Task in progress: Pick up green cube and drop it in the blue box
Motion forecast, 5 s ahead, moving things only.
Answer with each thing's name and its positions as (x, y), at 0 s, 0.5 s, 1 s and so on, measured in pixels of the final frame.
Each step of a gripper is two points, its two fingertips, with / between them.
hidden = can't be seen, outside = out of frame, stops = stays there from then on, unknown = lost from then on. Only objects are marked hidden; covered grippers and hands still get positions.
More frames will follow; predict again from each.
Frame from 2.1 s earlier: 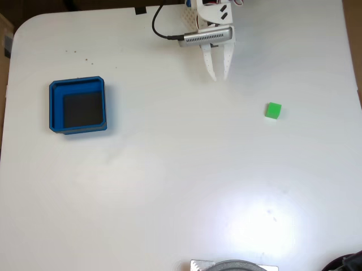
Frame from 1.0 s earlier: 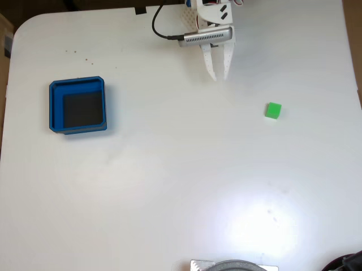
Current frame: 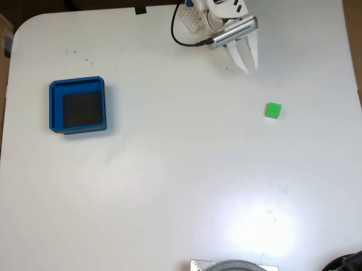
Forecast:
gripper: (254, 70)/(254, 71) (254, 73)/(253, 73) (264, 76)/(264, 76) (276, 90)/(275, 91) (270, 89)/(270, 90) (282, 89)/(281, 89) (282, 86)/(277, 88) (281, 85)/(269, 89) (287, 98)/(276, 103) (284, 103)/(272, 105) (286, 114)/(274, 115)

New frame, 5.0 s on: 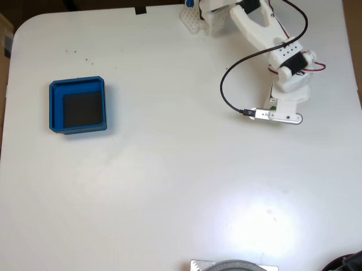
green cube: (273, 111) (273, 111) (275, 111) hidden (245, 94) (193, 88) (152, 82) (94, 88) (76, 93) (74, 94) (78, 101)
gripper: (286, 114)/(274, 115) (287, 114)/(275, 115) (287, 114)/(278, 115) (284, 111)/(280, 111) (266, 91)/(262, 91) (185, 93)/(181, 91) (155, 88)/(151, 85) (96, 94)/(92, 92) (76, 102)/(73, 99) (75, 101)/(72, 98) (75, 102)/(70, 96)

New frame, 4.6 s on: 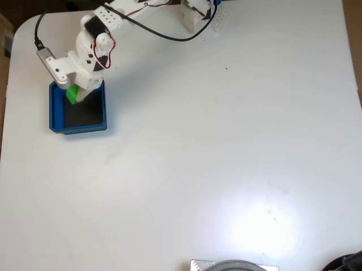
green cube: (74, 94) (79, 103) (84, 112) (87, 116) stops
gripper: (75, 101)/(72, 98) (75, 102)/(70, 96) (74, 101)/(69, 96) (82, 84)/(77, 78) (117, 61)/(111, 56) (140, 53)/(134, 47) (140, 57)/(135, 52) (139, 60)/(133, 55) (163, 74)/(156, 71) (227, 80)/(219, 82) (234, 79)/(229, 80)

